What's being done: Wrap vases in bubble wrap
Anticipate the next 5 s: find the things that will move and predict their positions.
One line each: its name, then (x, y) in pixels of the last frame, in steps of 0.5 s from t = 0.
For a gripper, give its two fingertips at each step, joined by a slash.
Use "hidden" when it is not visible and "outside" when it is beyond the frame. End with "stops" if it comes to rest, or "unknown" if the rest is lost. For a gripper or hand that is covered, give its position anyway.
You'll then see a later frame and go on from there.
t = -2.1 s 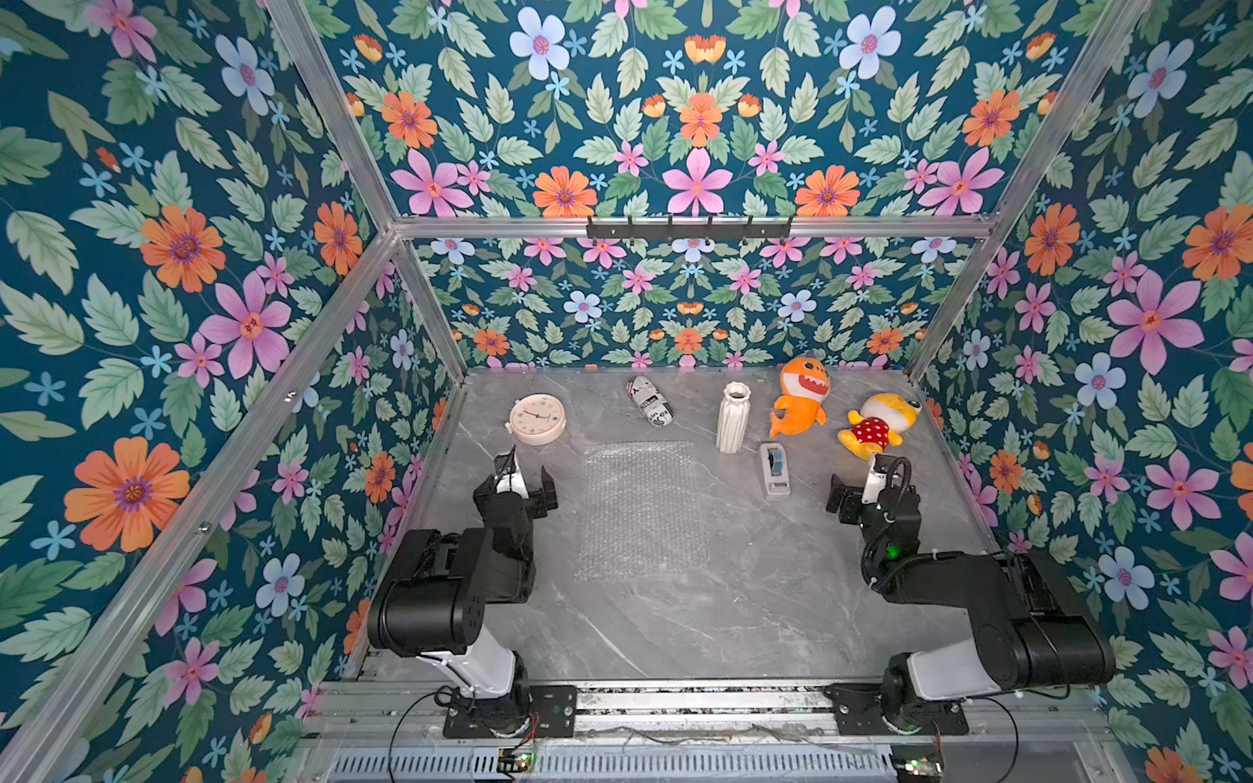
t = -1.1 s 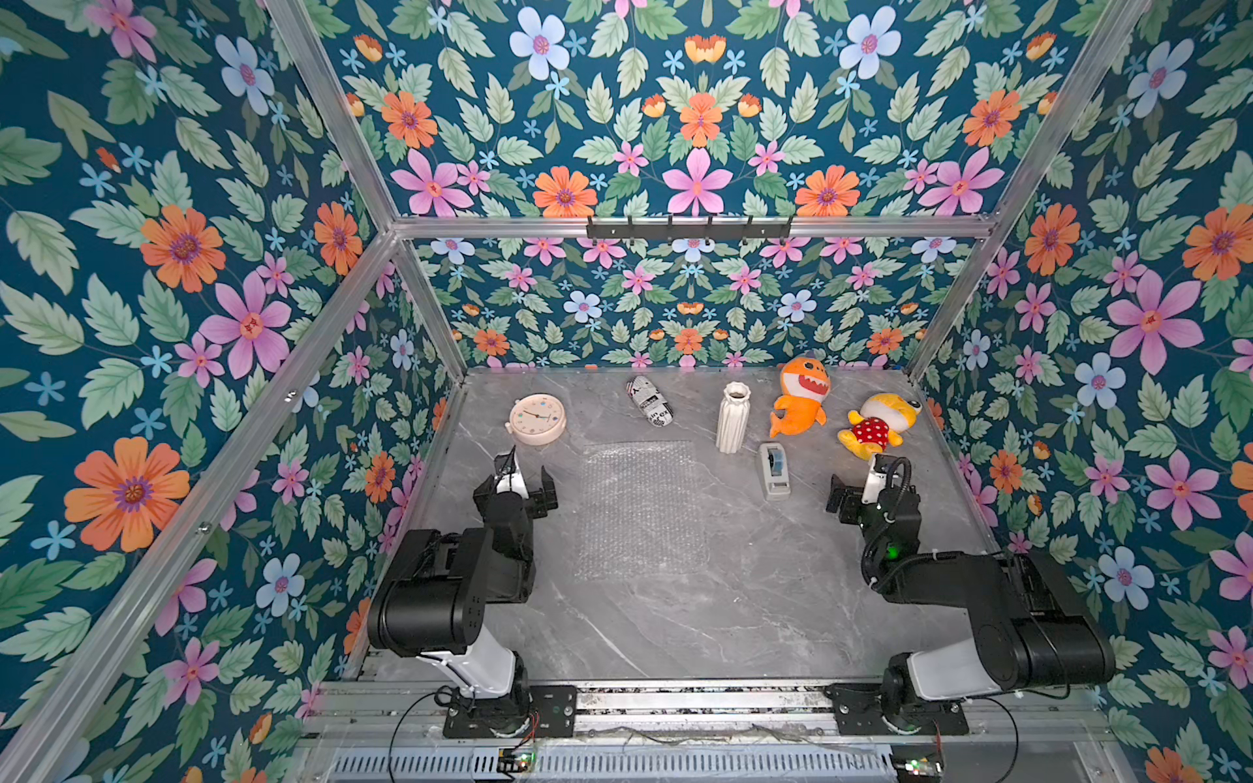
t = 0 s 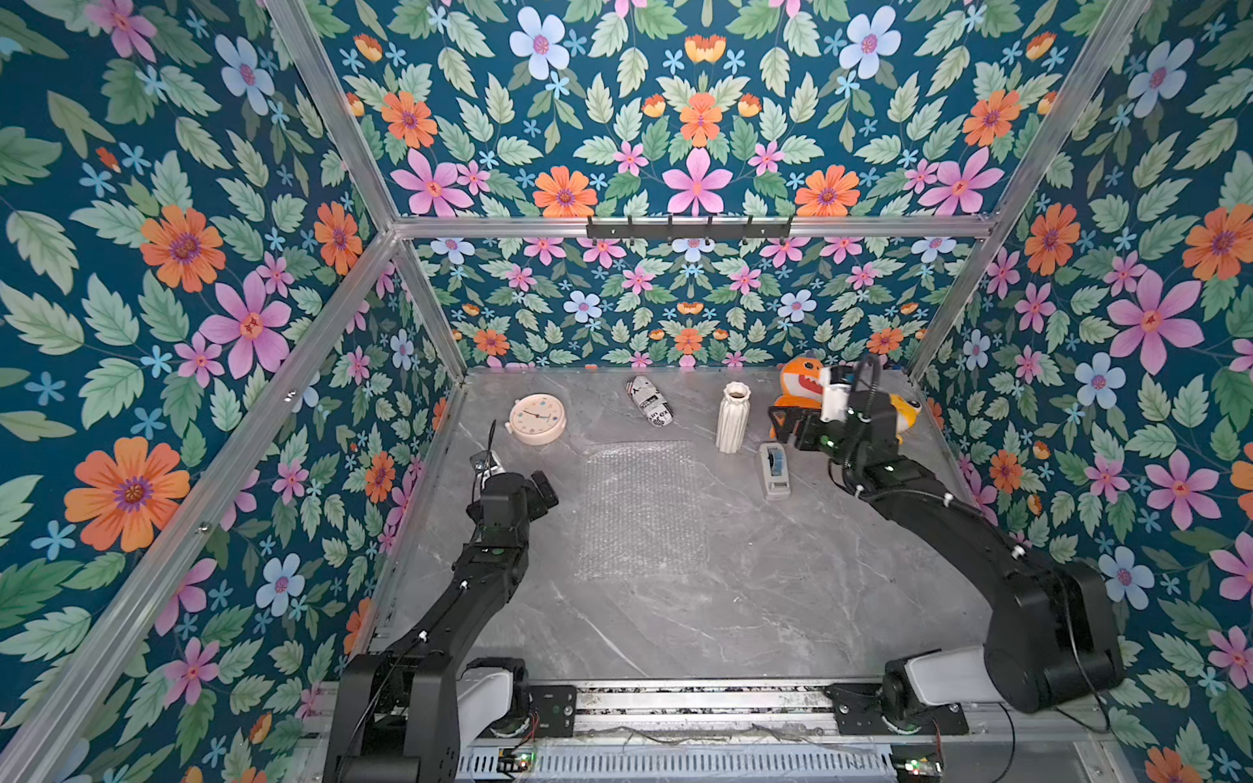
white ribbed vase: (732, 419) (732, 419) (732, 419) (731, 419) (730, 419) hidden (648, 513) (644, 523) stops
robot's left gripper: (492, 496)/(538, 475) (475, 517)/(520, 489) (476, 515)/(520, 487) (461, 524)/(504, 491) (487, 508)/(525, 480) (546, 467)/(572, 445) (519, 498)/(542, 471) (525, 504)/(546, 476) stops
robot's right gripper: (773, 409)/(811, 413) (719, 421)/(753, 413) (714, 420)/(746, 412) (717, 414)/(741, 408) (717, 409)/(739, 402) (688, 450)/(707, 429) (649, 515)/(653, 486) (637, 536)/(640, 508) (641, 536)/(651, 499) (645, 536)/(653, 512) (642, 536)/(650, 510)

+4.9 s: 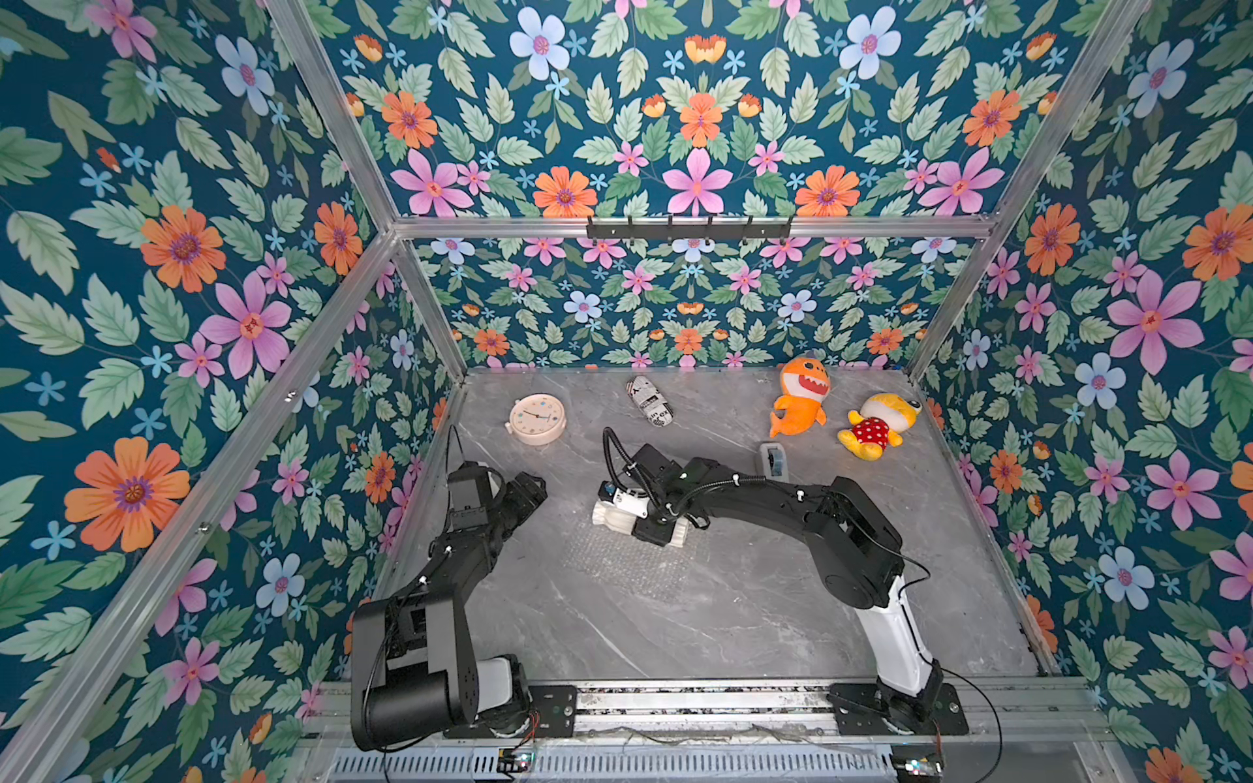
white ribbed vase: (638, 523) (640, 525) (641, 528) (642, 530) hidden (642, 527) (647, 525) (657, 520) (663, 515) (665, 509) (668, 503)
robot's left gripper: (518, 508)/(543, 481) (516, 508)/(541, 481) (515, 511)/(540, 483) (510, 509)/(536, 480) (505, 518)/(531, 488) (502, 520)/(528, 489) (500, 515)/(526, 485) (509, 534)/(532, 502) (544, 541)/(572, 513) (574, 526)/(607, 499) (589, 498)/(625, 475)
robot's right gripper: (642, 536)/(650, 510) (642, 542)/(651, 515) (641, 544)/(652, 518) (636, 540)/(650, 503) (625, 587)/(631, 558) (621, 580)/(626, 564) (628, 560)/(628, 560) (634, 524)/(634, 524) (646, 498)/(648, 495) (657, 477)/(667, 466) (659, 485)/(675, 466)

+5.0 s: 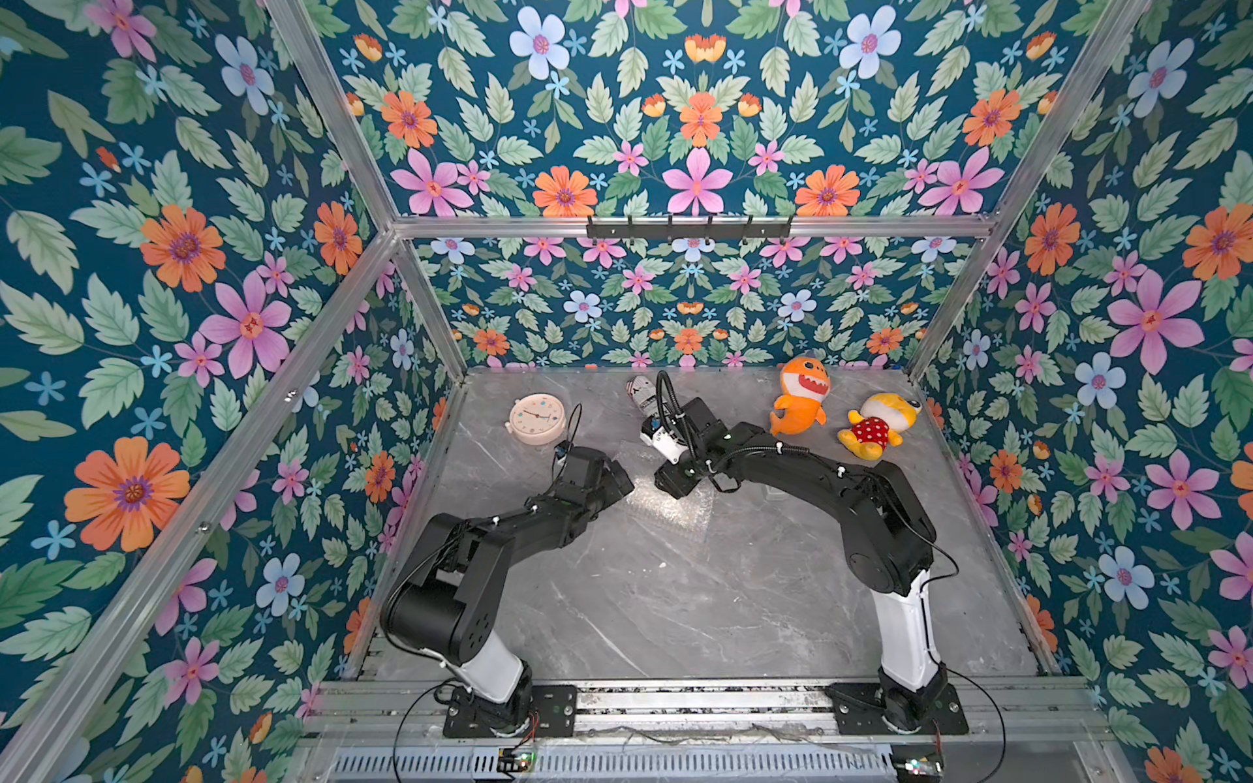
white ribbed vase: (668, 503) (668, 503) (668, 503) (664, 503) (652, 505) (650, 517) (646, 521) (644, 525) (644, 528) stops
clear bubble wrap sheet: (662, 493) (662, 493) (662, 493) (656, 493) (644, 495) (638, 505) (634, 511) stops
robot's left gripper: (589, 498)/(625, 475) (593, 494)/(628, 472) (593, 495)/(627, 473) (587, 499)/(624, 476) (555, 500)/(594, 477) (567, 524)/(601, 502) (583, 532)/(609, 511) (590, 532)/(615, 508) (574, 523)/(603, 498) (586, 536)/(612, 515) (608, 527)/(630, 506)
robot's right gripper: (659, 485)/(675, 466) (668, 492)/(686, 470) (656, 510)/(672, 485) (654, 509)/(665, 491) (642, 510)/(654, 494) (642, 531)/(658, 509) (637, 537)/(652, 521) (635, 538)/(650, 529) (637, 536)/(650, 537) stops

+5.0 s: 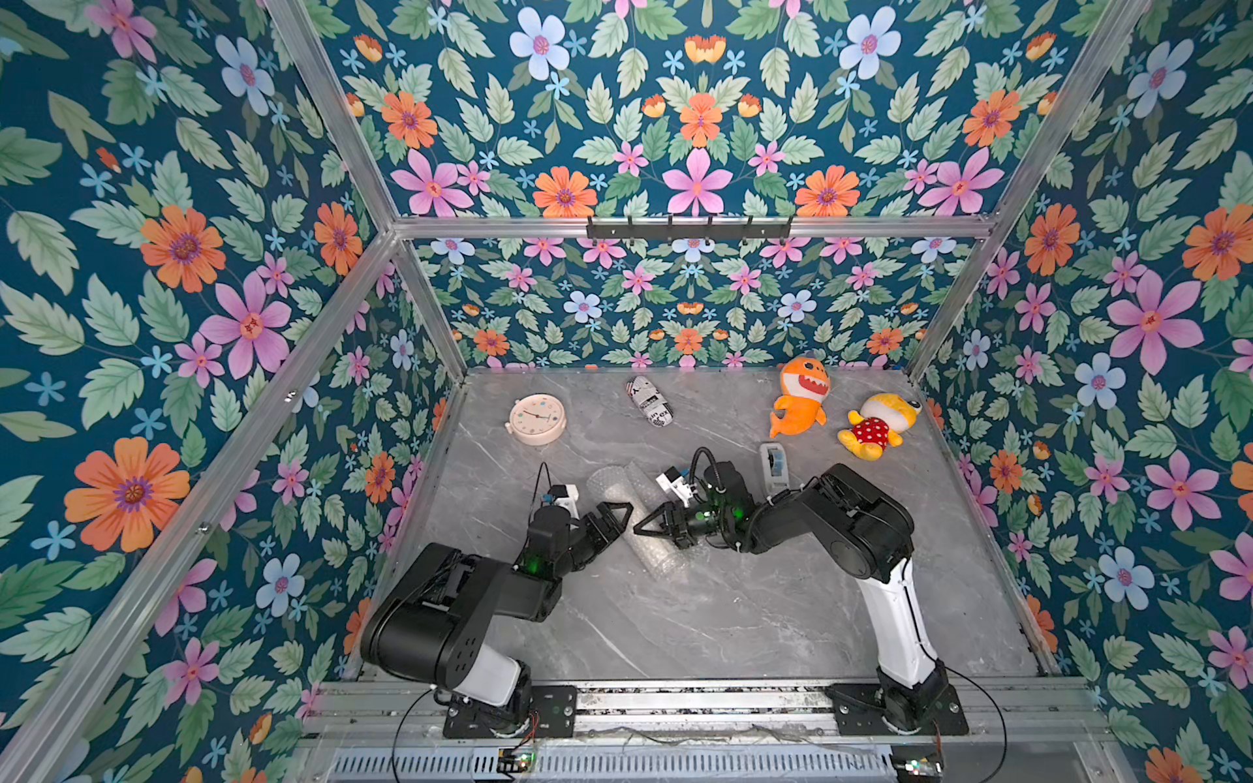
robot's left gripper: (608, 527)/(630, 506) (625, 515)/(638, 494) (629, 510)/(642, 489) (632, 511)/(641, 497) (632, 511)/(644, 498) (633, 511)/(649, 499) (636, 513)/(651, 501) (631, 516)/(649, 505) stops
robot's right gripper: (636, 532)/(644, 538) (632, 531)/(640, 538) (633, 529)/(639, 535) (632, 529)/(639, 535) (640, 529)/(650, 537) (675, 511)/(687, 514) (666, 509)/(672, 511) (664, 510)/(664, 510) (663, 502)/(663, 502) (651, 501)/(653, 503) (636, 502)/(641, 505)

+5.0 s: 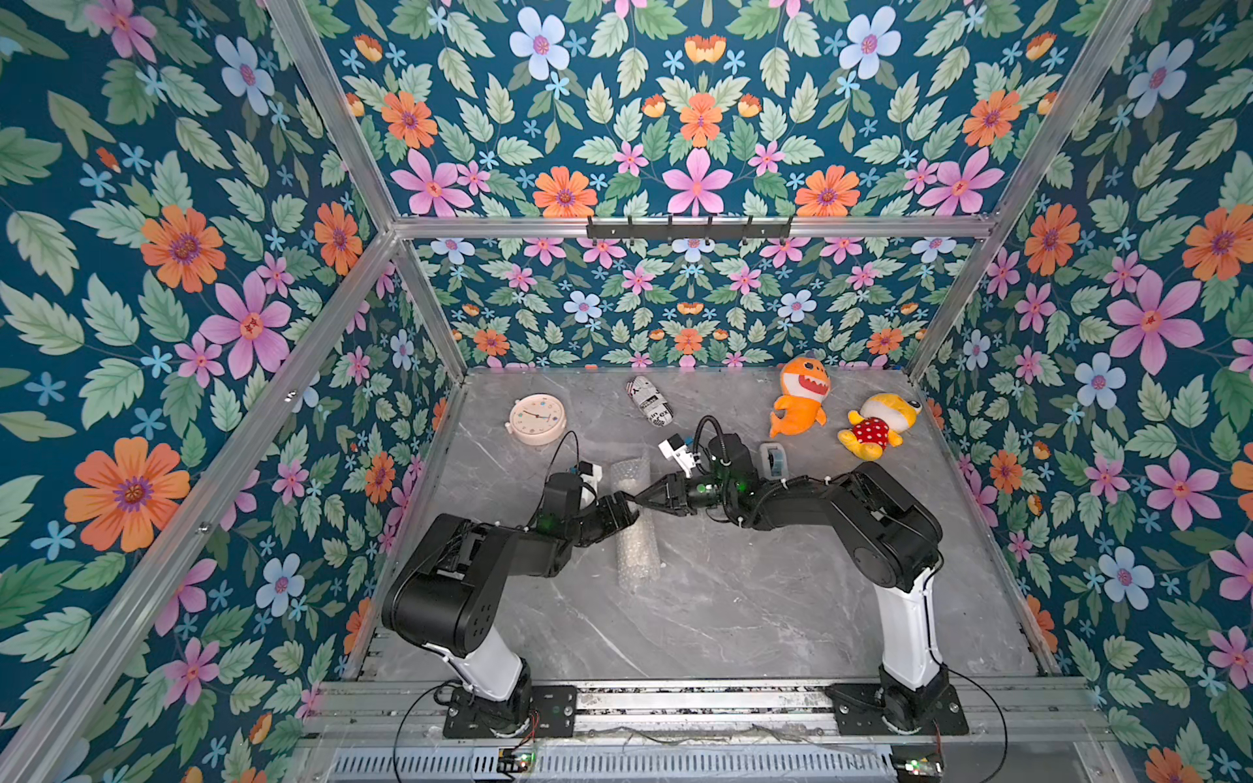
clear bubble wrap sheet: (636, 519) (640, 521) (660, 523) stops
robot's right gripper: (636, 500)/(641, 503) (632, 506)/(637, 509) (630, 498)/(636, 502) (665, 484)/(672, 488) (689, 527)/(697, 531) (682, 522)/(682, 522) (677, 512)/(678, 512) (659, 496)/(662, 498) (701, 505)/(709, 509) (689, 530)/(689, 530) (679, 514)/(679, 514)

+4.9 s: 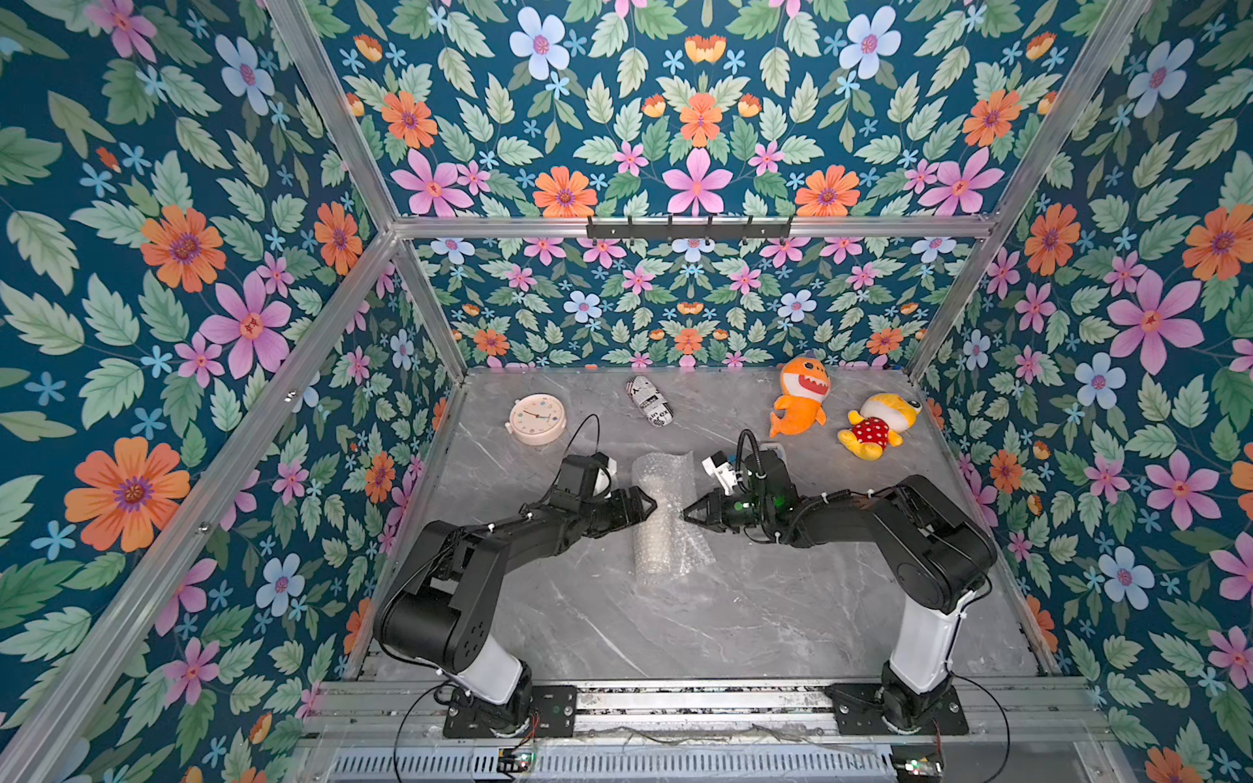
robot's left gripper: (626, 517)/(656, 505) (637, 522)/(662, 513) (640, 522)/(662, 516) (642, 522)/(664, 516) (637, 526)/(670, 517) (637, 530)/(671, 520) (641, 531)/(673, 519) stops
robot's right gripper: (680, 515)/(680, 515) (679, 512)/(679, 512) (664, 501)/(667, 503) (652, 494)/(656, 497) (646, 495)/(652, 501) (645, 495)/(650, 501) (643, 494)/(649, 500) (643, 494)/(650, 500) (656, 485)/(667, 491) (746, 459)/(753, 463) (780, 464)/(786, 467)

